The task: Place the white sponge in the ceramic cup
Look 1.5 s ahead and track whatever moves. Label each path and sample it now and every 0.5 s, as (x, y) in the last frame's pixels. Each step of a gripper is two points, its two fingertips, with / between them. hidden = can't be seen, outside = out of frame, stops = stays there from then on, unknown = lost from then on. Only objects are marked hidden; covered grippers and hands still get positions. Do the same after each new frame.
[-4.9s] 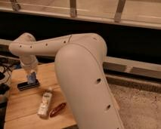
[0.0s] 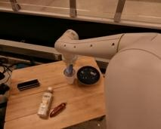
pale bluish sponge: (69, 70) (71, 71) (71, 73) (72, 75)
robot's right gripper: (70, 66)/(72, 65) (74, 67)/(76, 67) (69, 71)/(79, 70) (68, 72)/(80, 70)

